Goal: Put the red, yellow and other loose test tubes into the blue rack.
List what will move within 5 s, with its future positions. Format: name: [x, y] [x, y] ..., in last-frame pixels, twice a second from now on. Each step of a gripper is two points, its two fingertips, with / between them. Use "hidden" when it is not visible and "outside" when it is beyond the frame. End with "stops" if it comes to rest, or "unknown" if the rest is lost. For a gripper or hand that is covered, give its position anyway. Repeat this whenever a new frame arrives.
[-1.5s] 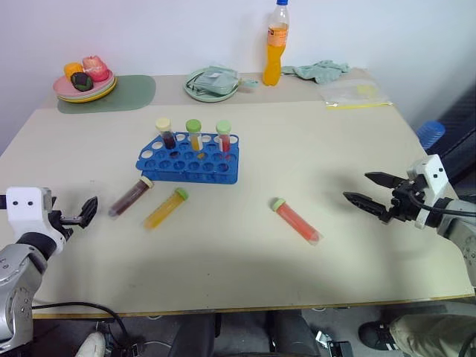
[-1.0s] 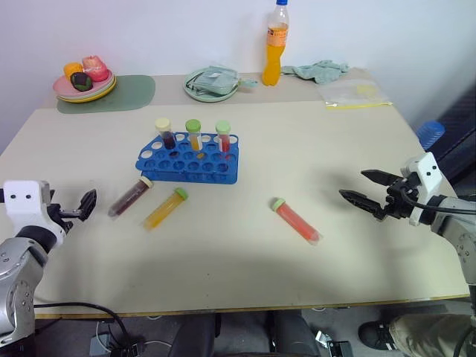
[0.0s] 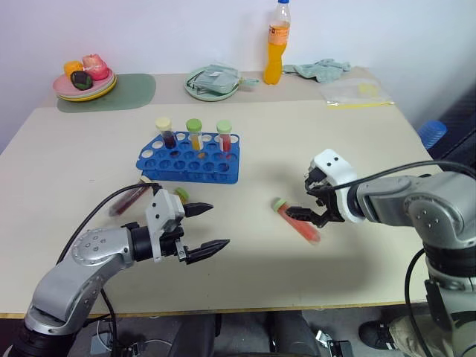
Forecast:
red test tube with light green cap: [296, 221] [274, 194] [253, 167] [214, 138] [210, 145] [210, 149] [216, 158] [216, 158] [216, 158] [217, 158] [224, 158]
yellow test tube with green cap: [165, 208] [165, 208] [165, 208] [164, 209] [159, 210] [158, 210] [158, 210] [158, 210] [158, 210] [157, 197] [174, 149]
left gripper: [213, 206]/[230, 240] [199, 200]/[219, 230] [184, 195]/[208, 219] [142, 173]/[172, 184] [145, 176]/[174, 187] [154, 177]/[182, 191] [158, 178]/[186, 191] [153, 184]/[183, 195] [143, 200]/[166, 217] [150, 190]/[163, 201] [166, 145]/[184, 150]
right gripper: [286, 212]/[306, 189] [265, 190]/[282, 172] [245, 168]/[258, 155] [205, 135]/[221, 127] [202, 142]/[217, 136] [198, 144]/[215, 137] [198, 145]/[225, 131] [218, 150]/[245, 125] [226, 200]/[241, 164] [218, 208]/[232, 171] [219, 208]/[234, 172]

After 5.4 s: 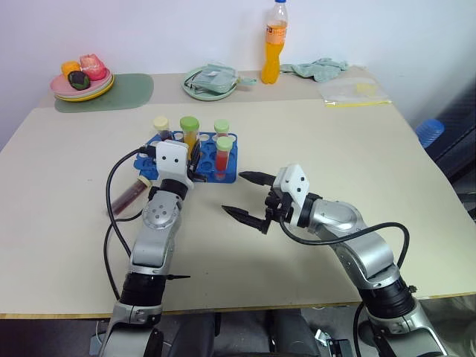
yellow test tube with green cap: [190, 142] [191, 144] [189, 152] [188, 157] [185, 158] [183, 158] [186, 158] stops
dark purple test tube with cream cap: [129, 196] [129, 196] [129, 196] [128, 197] [125, 198] [120, 198] [135, 161] [142, 132] [154, 143] stops
left gripper: [181, 140]/[199, 139] [180, 139]/[198, 138] [163, 131]/[193, 134] [121, 120]/[160, 123] [118, 159]/[143, 167] [115, 191]/[127, 201] [127, 157]/[143, 161] [131, 129]/[151, 128] [143, 138]/[161, 137] [147, 137]/[164, 136] [147, 139]/[165, 137]

